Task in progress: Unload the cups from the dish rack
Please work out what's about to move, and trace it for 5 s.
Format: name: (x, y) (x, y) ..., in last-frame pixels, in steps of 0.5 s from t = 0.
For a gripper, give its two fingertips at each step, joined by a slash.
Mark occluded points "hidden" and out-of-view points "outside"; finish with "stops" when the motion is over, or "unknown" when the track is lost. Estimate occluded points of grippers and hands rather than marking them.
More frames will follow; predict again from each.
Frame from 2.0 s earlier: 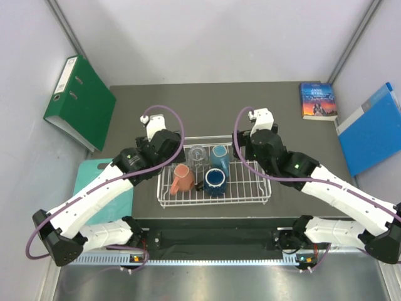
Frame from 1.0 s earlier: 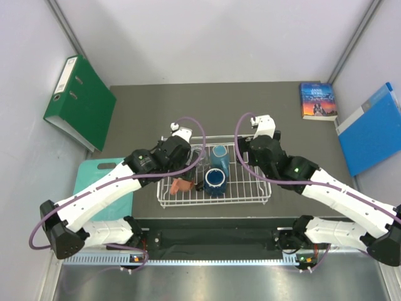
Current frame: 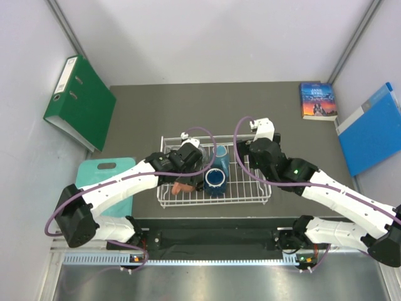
salmon pink mug: (184, 180) (181, 178) (194, 152) (211, 134) (216, 125) (221, 117) (225, 119) (235, 117) (283, 95) (291, 107) (289, 117)
robot's left gripper: (177, 175)/(194, 180) (174, 172)/(192, 177) (181, 142)/(201, 145) (195, 127)/(209, 124) (211, 114)/(210, 103) (221, 120)/(219, 111) (224, 121)/(223, 112) (224, 121)/(224, 110) (195, 126)/(205, 110) (169, 149)/(187, 137) (169, 152)/(187, 141)
robot's right gripper: (239, 154)/(263, 149) (239, 154)/(263, 149) (239, 146)/(264, 142) (241, 122)/(261, 121) (232, 122)/(242, 120) (224, 116)/(235, 114) (224, 114)/(226, 114) (229, 118)/(230, 118) (277, 87)/(278, 87) (284, 106)/(285, 106) (282, 115)/(283, 115)

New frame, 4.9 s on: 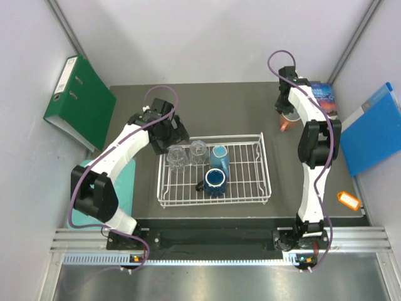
dark blue mug: (214, 182) (214, 182) (214, 182) (214, 182) (214, 182) (214, 182) (216, 181) (220, 180) (220, 179) (224, 172) (227, 145)
robot's left gripper: (168, 152)/(187, 141) (169, 151)/(188, 141) (173, 145)/(195, 140) (189, 168)/(212, 172) (195, 172)/(217, 181) (192, 184)/(211, 197) (200, 184)/(214, 196) (206, 191)/(212, 196) (209, 194)/(210, 195) (209, 191)/(211, 193) (217, 160)/(219, 162)
robot's right gripper: (283, 115)/(283, 115) (275, 112)/(289, 117) (266, 68)/(289, 78) (244, 127)/(267, 128) (247, 136)/(271, 138) (248, 139)/(272, 141) (252, 144)/(275, 146) (252, 145)/(275, 147) (252, 147)/(275, 150) (252, 146)/(275, 149) (250, 134)/(269, 138)

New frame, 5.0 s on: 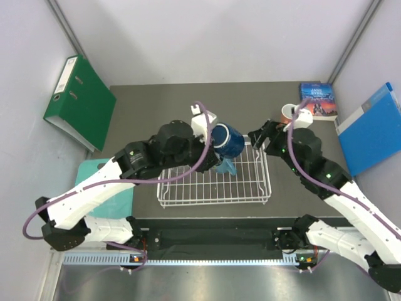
dark blue mug: (227, 142) (214, 107) (223, 104) (226, 113) (231, 114) (248, 104) (263, 91) (261, 108) (260, 118) stops
robot's left gripper: (217, 158)/(219, 160) (217, 123)/(218, 122) (225, 122)/(225, 121) (227, 131)/(227, 130) (229, 134)/(229, 132) (225, 129)/(229, 123) (200, 139)/(211, 132) (194, 143)/(206, 137) (196, 146)/(208, 140) (197, 144)/(210, 138) (189, 134)/(203, 129)
robot's right gripper: (250, 133)/(270, 136) (239, 121)/(255, 121) (226, 115)/(240, 113) (217, 109)/(224, 108) (217, 113)/(219, 112) (244, 97)/(246, 97) (254, 90)/(257, 90) (254, 106)/(256, 106) (251, 119)/(253, 119) (247, 117)/(253, 118) (239, 92)/(258, 98)

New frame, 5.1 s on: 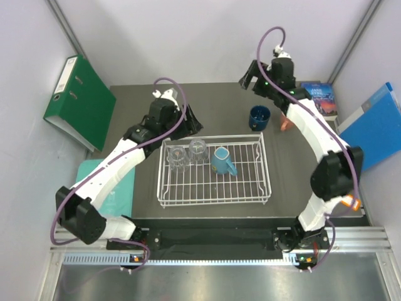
light blue mug: (222, 161) (222, 161) (224, 161) (227, 162) (229, 162) (230, 162) (239, 151) (234, 146) (242, 140) (247, 135) (248, 132)
robot's left gripper: (188, 132)/(202, 127) (209, 150)/(226, 151) (210, 153)/(233, 156) (216, 156)/(238, 157) (217, 157)/(235, 158) (219, 156)/(237, 158) (224, 143)/(241, 142) (228, 143)/(236, 136) (237, 139)/(240, 132) (242, 136)/(244, 129) (245, 132)/(247, 125)
robot's right gripper: (239, 84)/(258, 90) (232, 106)/(252, 108) (248, 120)/(269, 119) (252, 133)/(272, 131) (251, 136)/(271, 135) (263, 128)/(284, 128) (271, 121)/(292, 123) (257, 131)/(276, 132) (247, 133)/(261, 132) (246, 132)/(251, 131) (247, 129)/(252, 129)

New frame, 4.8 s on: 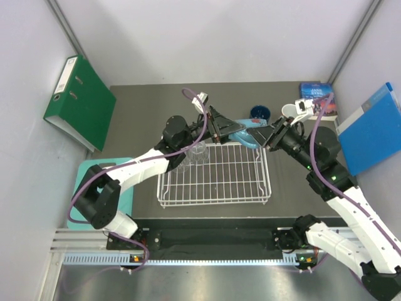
light blue mug: (248, 132) (249, 131) (249, 130) (250, 133) (251, 136) (249, 137) (241, 136) (242, 139) (246, 140) (253, 125) (252, 103)
robot's left gripper: (244, 133)/(246, 126) (247, 132)/(250, 126) (247, 130)/(247, 124) (248, 132)/(248, 127) (248, 135)/(249, 129) (245, 136)/(246, 130) (239, 136)/(240, 130) (241, 138)/(241, 132) (242, 136)/(243, 130) (222, 131)/(229, 118) (199, 131)/(213, 118)
robot's right gripper: (246, 129)/(250, 129) (249, 129)/(253, 129) (240, 131)/(243, 131) (241, 136)/(243, 135) (243, 139)/(249, 138) (248, 138)/(254, 136) (245, 135)/(247, 135) (240, 139)/(241, 139) (242, 138)/(243, 138) (247, 133)/(248, 132) (242, 101)/(244, 101)

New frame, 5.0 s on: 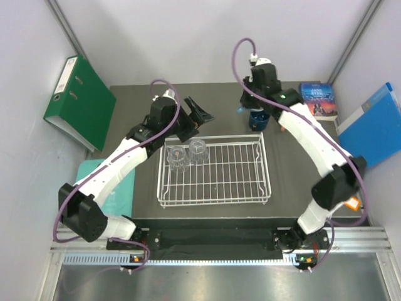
light blue mug: (252, 102) (236, 106) (231, 117) (231, 121) stops
robot's left gripper: (199, 131)/(213, 118) (190, 140)/(207, 129) (188, 144)/(207, 135) (188, 146)/(207, 137) (188, 146)/(207, 137) (184, 139)/(203, 131) (169, 140)/(189, 130) (148, 150)/(168, 138) (147, 157)/(168, 147) (145, 157)/(165, 145) (143, 157)/(163, 144)
robot's right gripper: (242, 101)/(244, 101) (225, 103)/(227, 103) (225, 122)/(226, 122) (224, 124)/(226, 124) (219, 125)/(231, 123) (222, 95)/(240, 93) (222, 147)/(241, 140) (216, 157)/(237, 148) (180, 157)/(201, 146) (183, 152)/(204, 142) (191, 149)/(212, 141)

